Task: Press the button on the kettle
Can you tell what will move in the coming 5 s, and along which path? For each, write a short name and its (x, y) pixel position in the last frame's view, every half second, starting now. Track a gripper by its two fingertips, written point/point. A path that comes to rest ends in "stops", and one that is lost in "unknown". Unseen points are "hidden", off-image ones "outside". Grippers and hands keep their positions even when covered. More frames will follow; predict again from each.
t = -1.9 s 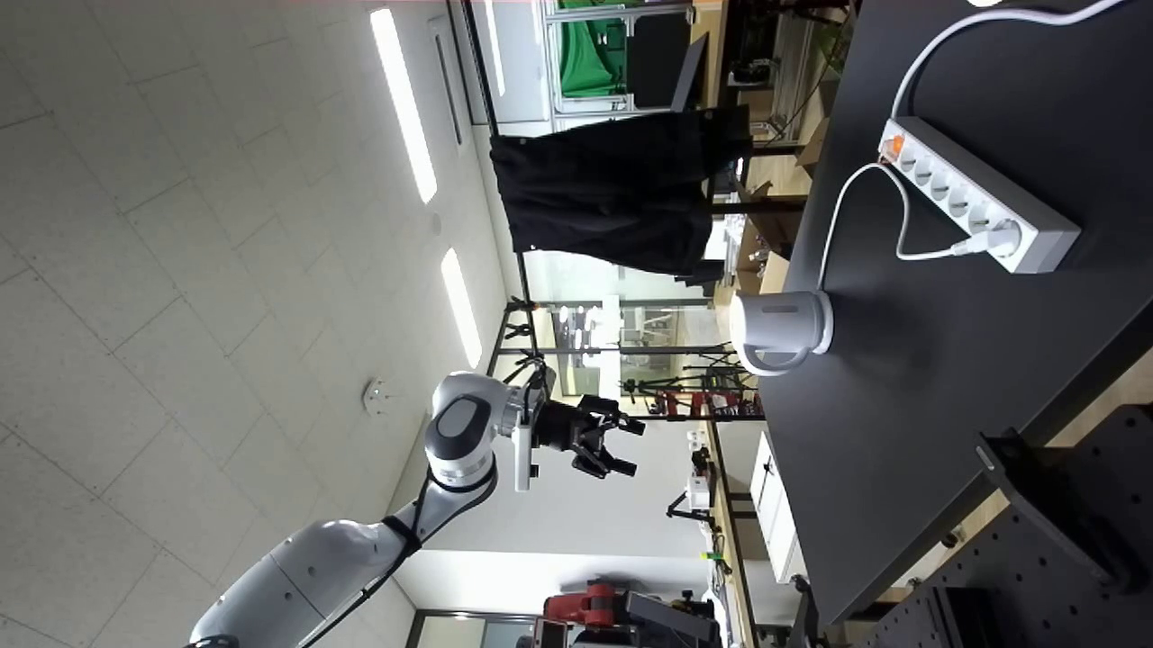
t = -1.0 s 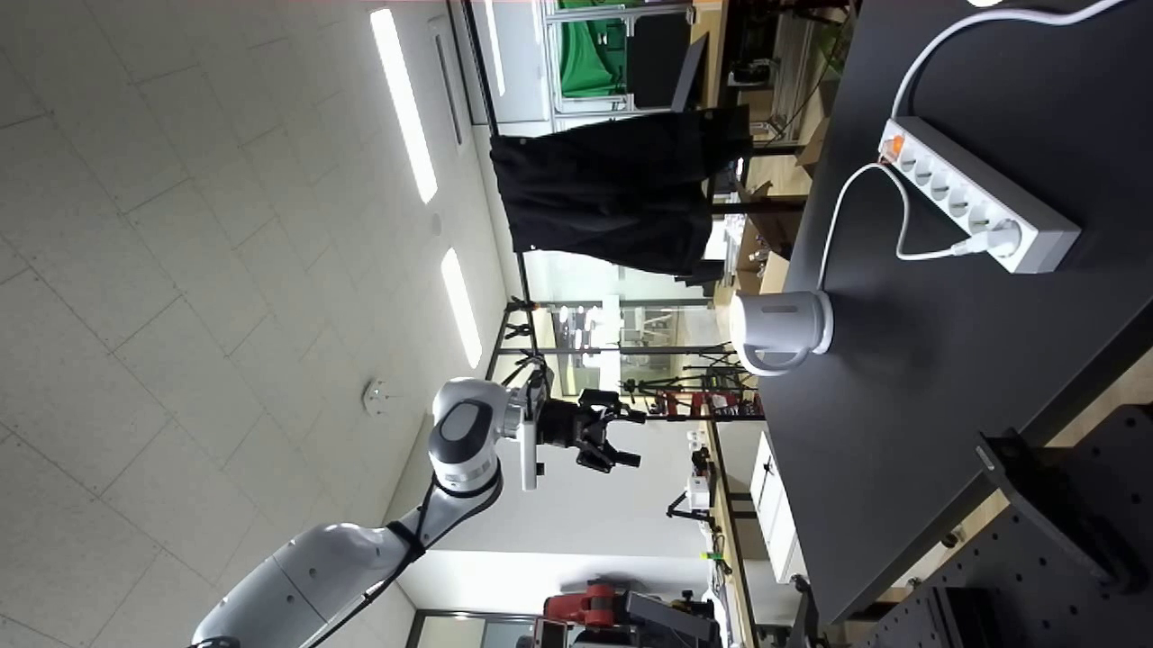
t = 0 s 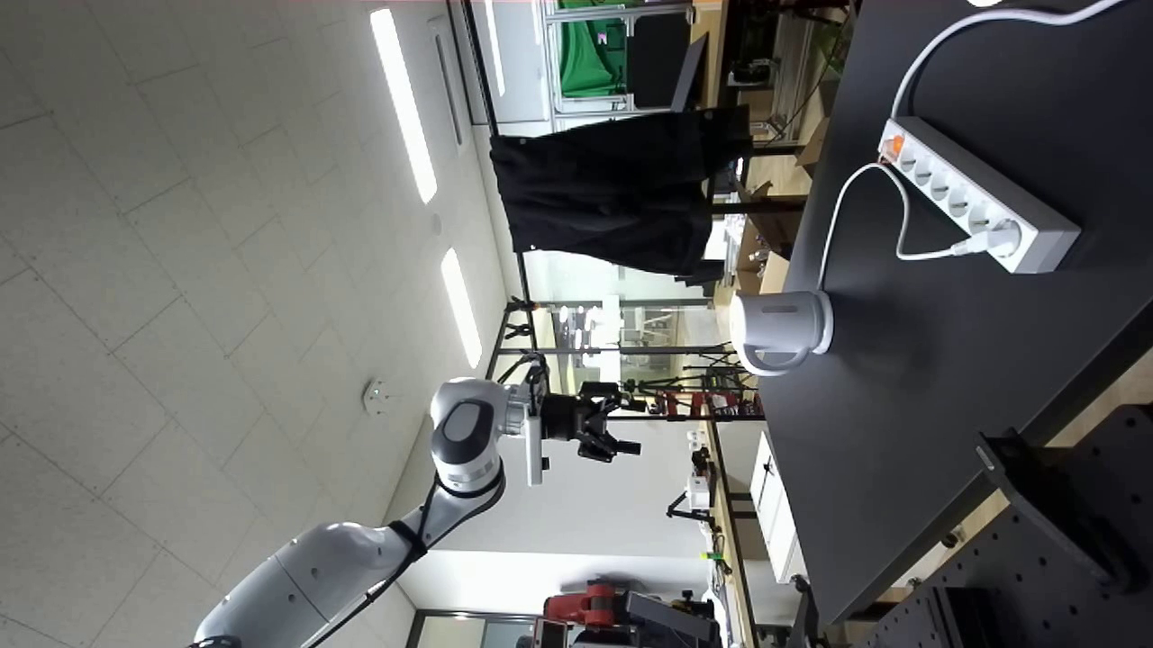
gripper: (645, 407)/(641, 448) (634, 362)/(641, 401) (627, 352)/(634, 371) (635, 356)/(638, 366) (636, 360)/(636, 361) (660, 384)/(660, 384) (691, 386)/(691, 386) (723, 390)/(723, 391) (722, 390)/(722, 390) (718, 383)/(718, 384) (709, 362)/(709, 363)

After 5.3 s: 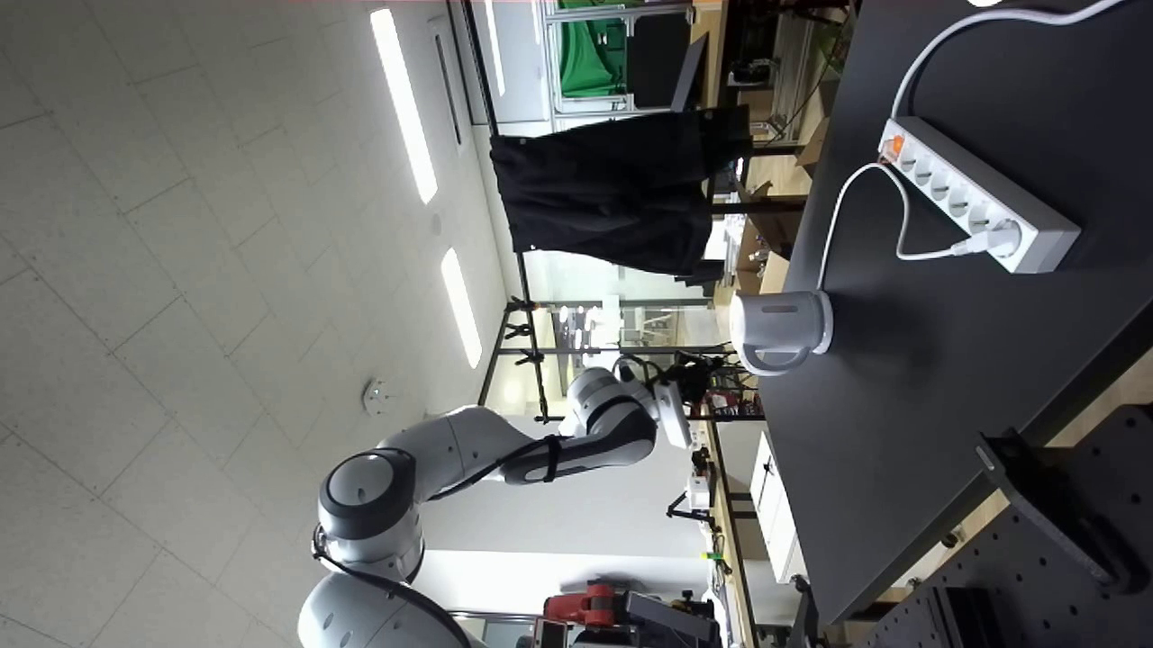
gripper: (720, 362)/(720, 362) (735, 368)/(735, 369) (735, 368)/(735, 368) (741, 369)/(741, 369) (743, 368)/(743, 368) (744, 368)/(743, 369) (745, 370)/(745, 370) (736, 368)/(736, 368) (706, 365)/(706, 373) (701, 352)/(704, 377) (697, 347)/(702, 380)

